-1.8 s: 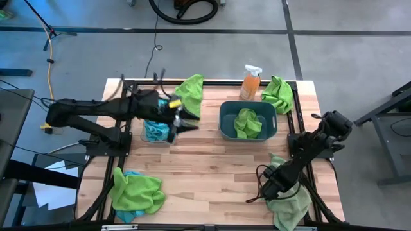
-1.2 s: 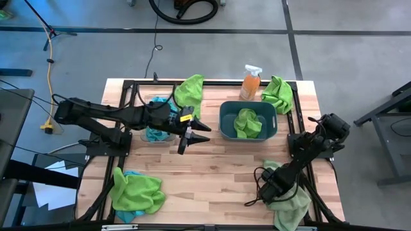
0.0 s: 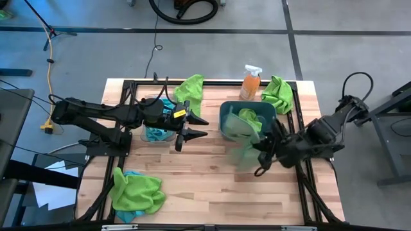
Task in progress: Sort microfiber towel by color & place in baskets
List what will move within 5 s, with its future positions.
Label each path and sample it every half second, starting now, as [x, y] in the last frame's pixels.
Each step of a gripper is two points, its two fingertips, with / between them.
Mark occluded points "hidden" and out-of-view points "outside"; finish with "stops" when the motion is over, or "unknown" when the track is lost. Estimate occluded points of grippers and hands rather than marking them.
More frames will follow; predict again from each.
pale green towel: [243, 140] [250, 103] [253, 98] [249, 102] [246, 110] [247, 121] stops
robot's left gripper: [209, 125]/[208, 134] [209, 125]/[208, 134] [209, 125]/[208, 133] [209, 119]/[208, 128] [189, 104]/[188, 114] [181, 102]/[179, 112] [181, 103]/[179, 113] [181, 104]/[179, 113] [181, 104]/[180, 113] [181, 104]/[180, 113] [183, 108]/[181, 116]
robot's right gripper: [252, 144]/[252, 144] [259, 98]/[259, 98] [264, 91]/[264, 91] [258, 95]/[258, 95] [249, 107]/[249, 107] [248, 121]/[248, 121] [243, 123]/[243, 123] [242, 128]/[243, 128] [237, 126]/[245, 123] [235, 118]/[244, 113] [236, 108]/[245, 102]

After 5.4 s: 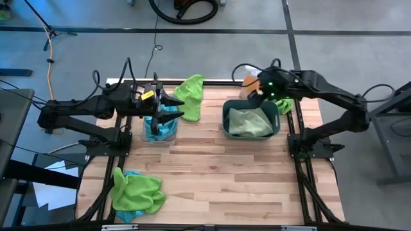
robot's left gripper: [185, 103]/[184, 112] [187, 94]/[187, 102] [188, 86]/[189, 93] [193, 90]/[195, 97] [189, 84]/[191, 91] [182, 82]/[183, 90] [179, 81]/[180, 89] [179, 80]/[180, 89] [178, 80]/[180, 89] [177, 76]/[179, 85] [176, 75]/[179, 83]
robot's right gripper: [249, 96]/[259, 90] [248, 98]/[257, 91] [236, 108]/[236, 98] [239, 92]/[245, 83] [270, 64]/[282, 66] [273, 70]/[284, 74] [272, 78]/[282, 81] [285, 84]/[297, 88] [280, 98]/[290, 103] [281, 101]/[290, 108] [281, 103]/[288, 109]

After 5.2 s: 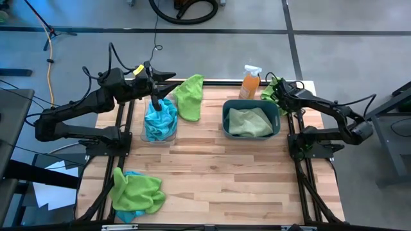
bright green towel: [275, 96] [284, 87] [293, 61] [277, 64] [269, 83] [261, 101] [253, 116] [249, 117] [246, 121] stops
robot's right gripper: [283, 105]/[285, 107] [290, 87]/[290, 87] [309, 54]/[309, 54] [280, 57]/[280, 57] [265, 92]/[265, 92] [263, 95]/[263, 95] [254, 100]/[254, 100] [256, 107]/[256, 107] [250, 115]/[250, 115] [246, 123]/[246, 123] [242, 123]/[248, 121]

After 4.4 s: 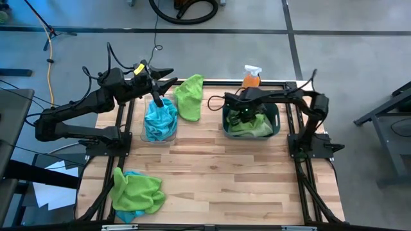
robot's left gripper: [174, 70]/[177, 78] [174, 70]/[177, 78] [174, 70]/[177, 78] [174, 70]/[177, 78] [174, 70]/[177, 78] [185, 93]/[184, 99] [198, 88]/[201, 93] [196, 89]/[200, 95] [190, 94]/[193, 99] [187, 99]/[191, 104] [190, 102]/[190, 102]
robot's right gripper: [246, 122]/[246, 122] [243, 124]/[248, 122] [238, 123]/[247, 119] [239, 108]/[248, 106] [228, 87]/[231, 79] [218, 104]/[218, 93] [221, 101]/[221, 90] [221, 101]/[222, 91] [220, 99]/[221, 91] [218, 102]/[219, 94] [218, 102]/[220, 93]

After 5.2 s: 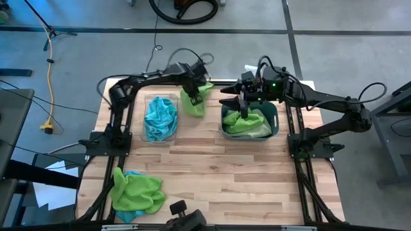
bright green towel: [195, 98] [191, 71] [192, 88] [198, 106] [202, 111] [202, 112] [206, 110] [220, 109] [243, 117] [245, 122] [246, 123]
robot's left gripper: [194, 95]/[194, 95] [188, 65]/[188, 65] [183, 92]/[183, 92] [196, 103]/[196, 103] [201, 107]/[201, 107] [201, 107]/[201, 107] [200, 104]/[200, 106] [176, 92]/[178, 100] [175, 90]/[178, 96] stops
robot's right gripper: [219, 101]/[221, 92] [223, 93]/[226, 83] [219, 95]/[221, 83] [207, 109]/[209, 97] [204, 114]/[206, 102] [206, 110]/[206, 109] [206, 110]/[206, 110] [224, 100]/[224, 100] [249, 109]/[249, 109] [253, 112]/[253, 112] [246, 117]/[246, 117]

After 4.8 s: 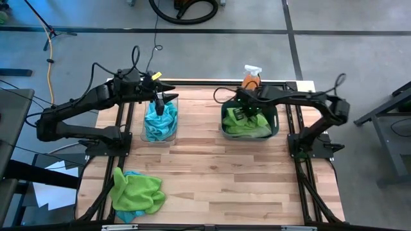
robot's left gripper: [175, 88]/[178, 95] [175, 88]/[178, 95] [175, 88]/[178, 94] [175, 87]/[177, 94] [176, 87]/[179, 93] [181, 94]/[182, 103] [178, 115]/[177, 123] [152, 157]/[150, 163] [132, 176]/[129, 184] [126, 178]/[121, 185] [127, 177]/[122, 183]
robot's right gripper: [247, 113]/[247, 113] [245, 119]/[248, 118] [244, 111]/[253, 107] [249, 96]/[256, 93] [217, 101]/[218, 91] [211, 109]/[210, 98] [211, 108]/[210, 98] [211, 109]/[211, 99] [217, 121]/[218, 113] stops

